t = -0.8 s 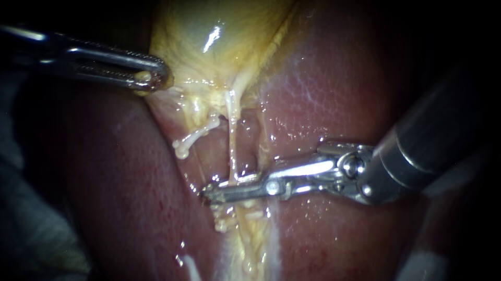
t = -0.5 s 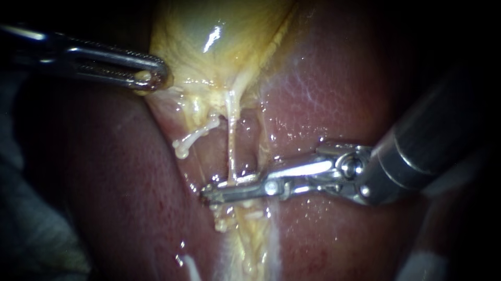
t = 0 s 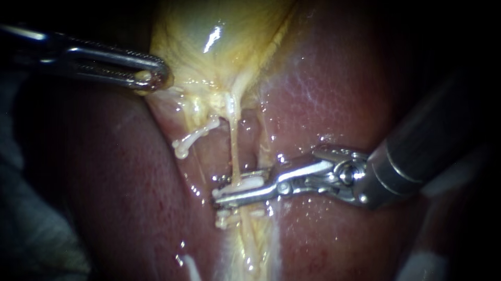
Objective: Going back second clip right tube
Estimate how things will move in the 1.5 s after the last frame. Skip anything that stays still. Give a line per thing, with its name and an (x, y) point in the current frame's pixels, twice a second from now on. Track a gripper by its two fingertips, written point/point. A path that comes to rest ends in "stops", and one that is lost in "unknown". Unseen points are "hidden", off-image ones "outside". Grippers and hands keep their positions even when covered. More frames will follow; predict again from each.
white surgical clip: (239, 190) (250, 194) (243, 189) (244, 189)
right gripper: (222, 180)/(215, 203) (247, 165)/(247, 201) (276, 149)/(278, 193) (297, 132)/(298, 184)

